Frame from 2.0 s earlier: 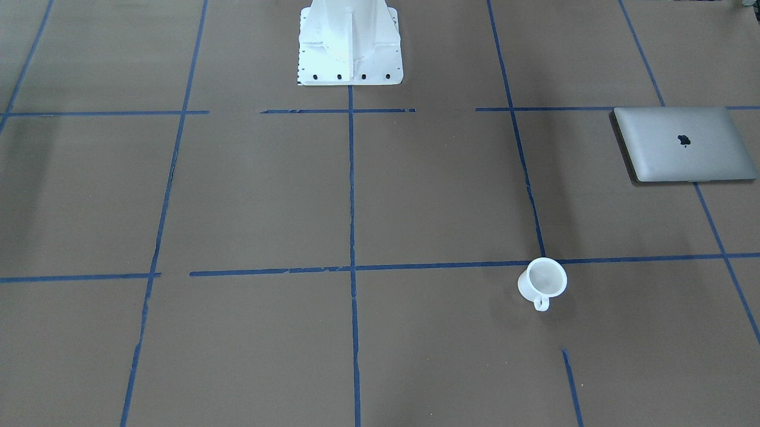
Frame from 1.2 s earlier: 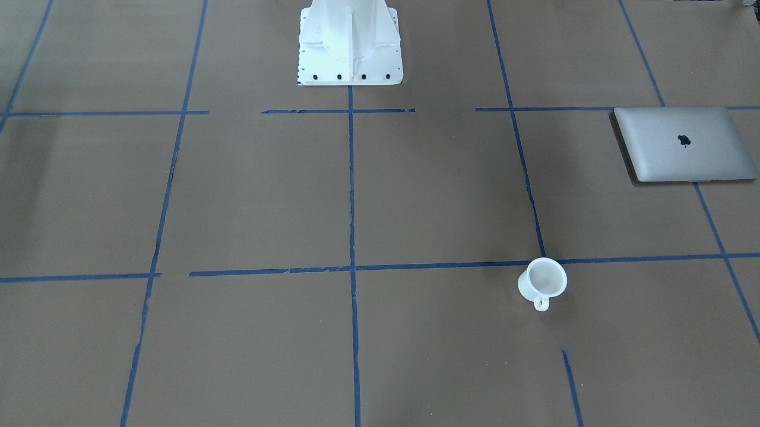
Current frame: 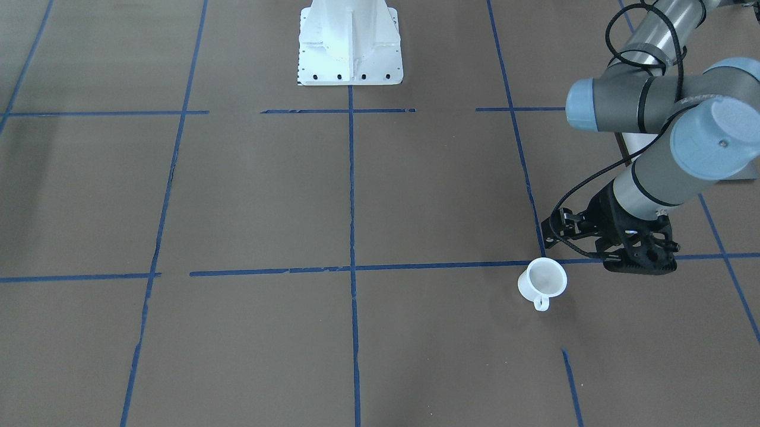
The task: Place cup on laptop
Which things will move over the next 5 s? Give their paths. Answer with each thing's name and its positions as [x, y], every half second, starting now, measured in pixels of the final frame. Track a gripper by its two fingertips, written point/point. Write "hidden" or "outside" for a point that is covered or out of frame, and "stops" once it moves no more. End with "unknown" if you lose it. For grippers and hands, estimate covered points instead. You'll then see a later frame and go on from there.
white cup: [543, 282] [543, 282] [543, 282] [543, 282] [549, 282] [581, 282] [632, 248] [678, 199] [697, 166] [717, 133] [709, 133]
robot's left gripper: [596, 247]/[548, 243] [594, 294]/[547, 292] [577, 307]/[532, 305] [562, 305]/[523, 303] [542, 310]/[533, 310] [568, 320]/[560, 320] [644, 290]/[636, 289] [707, 213]/[698, 213] [729, 157]/[722, 157] [732, 156]/[726, 157] [725, 155]/[719, 156]

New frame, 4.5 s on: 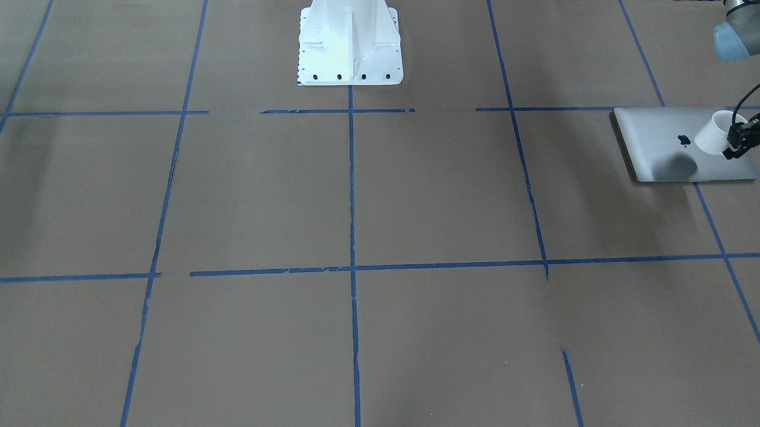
white cup: [717, 133] [709, 133] [702, 133] [697, 133] stops
robot's left gripper: [732, 156]/[726, 157] [725, 155]/[719, 156] [705, 154]/[700, 154] [707, 153]/[690, 153] [713, 153]/[679, 152] [747, 167]/[707, 164] outside outside outside outside outside

